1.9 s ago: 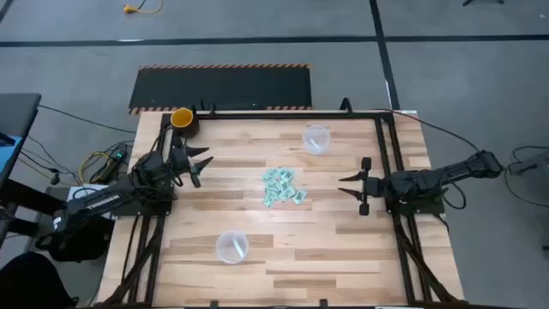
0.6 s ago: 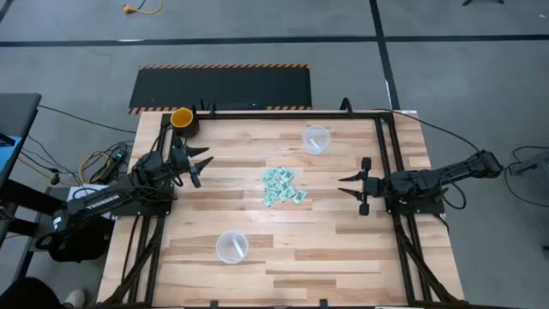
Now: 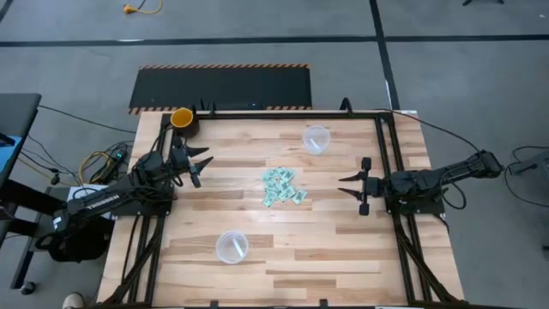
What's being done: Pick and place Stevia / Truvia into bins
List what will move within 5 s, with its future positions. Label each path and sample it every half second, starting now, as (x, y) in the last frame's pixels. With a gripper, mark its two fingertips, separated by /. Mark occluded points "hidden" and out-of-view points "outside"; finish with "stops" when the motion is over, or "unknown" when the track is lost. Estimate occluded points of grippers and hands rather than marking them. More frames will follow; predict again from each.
robot's right gripper: (338, 188)/(338, 181) (338, 188)/(338, 181) (338, 188)/(338, 181) (338, 188)/(338, 181) (338, 188)/(338, 181) (338, 188)/(338, 181) (339, 183)/(339, 176) (328, 177)/(329, 171) (311, 184)/(313, 177) (302, 193)/(305, 181) (296, 201)/(299, 189)

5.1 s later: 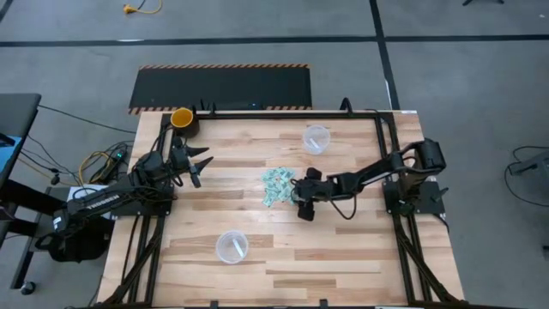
green sweetener packet: (298, 197) (302, 190) (306, 183) (309, 179) hidden hidden hidden (317, 144) stops
robot's right gripper: (295, 202)/(297, 190) (299, 202)/(301, 196) (307, 195)/(307, 195) (313, 158)/(313, 158) (322, 139)/(322, 138) (318, 139)/(321, 136) (296, 179)/(297, 174) (291, 195)/(292, 190) stops

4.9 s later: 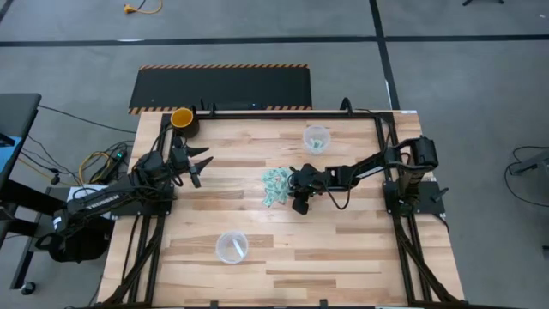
green sweetener packet: (287, 174) (287, 174) (287, 174) (287, 174) (287, 174) (288, 175) (290, 173) (301, 154) hidden hidden hidden
robot's right gripper: (289, 194)/(290, 190) (290, 192)/(290, 192) (291, 191)/(291, 191) (293, 187)/(293, 186) (295, 178)/(298, 171) (295, 178)/(297, 172) (296, 176)/(296, 176) (301, 150)/(301, 150) (315, 138)/(316, 137) (314, 141)/(317, 138) (294, 162)/(298, 157)

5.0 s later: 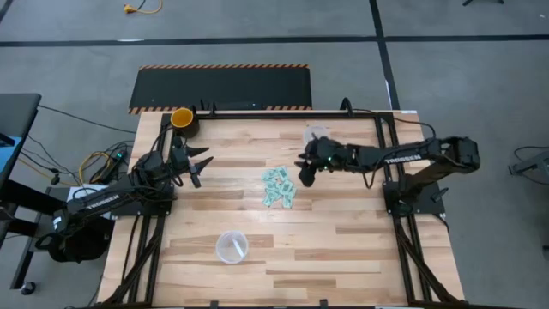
green sweetener packet: (287, 199) (286, 199) (284, 199) (282, 198) (281, 198) (288, 181) (309, 147) hidden hidden (317, 142) (317, 142)
robot's right gripper: (294, 162)/(298, 157) (287, 190)/(288, 184) (288, 205)/(288, 198) (285, 205)/(285, 200) (284, 205)/(284, 204) (284, 196)/(284, 196) (312, 142)/(312, 142) (317, 139)/(317, 139) (313, 137)/(315, 135) (312, 155)/(315, 149) (329, 178)/(330, 173)

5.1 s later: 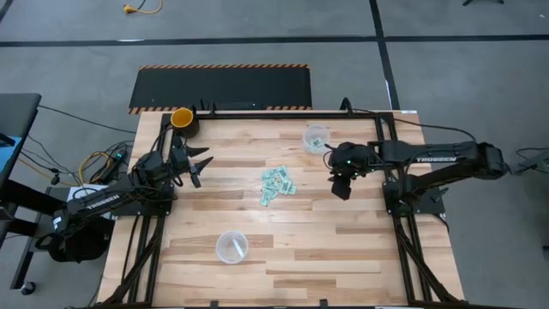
robot's right gripper: (328, 179)/(330, 174) (326, 186)/(328, 181) (327, 191)/(328, 185) (319, 192)/(320, 186) (325, 171)/(324, 163) (339, 151)/(341, 145) (338, 185)/(339, 179) (340, 189)/(341, 183) (331, 188)/(331, 181) (327, 191)/(327, 184) (325, 196)/(325, 189)

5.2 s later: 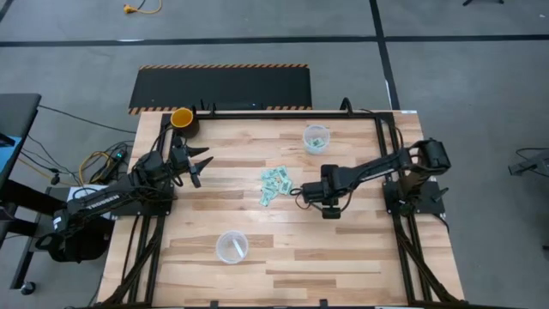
robot's right gripper: (326, 197)/(326, 190) (324, 194)/(324, 187) (316, 192)/(316, 186) (311, 192)/(311, 186) (308, 193)/(308, 186) (308, 194)/(308, 188) (308, 195)/(308, 189) (304, 195)/(304, 189) (307, 200)/(307, 194) (298, 202)/(298, 196) (272, 191)/(273, 185)

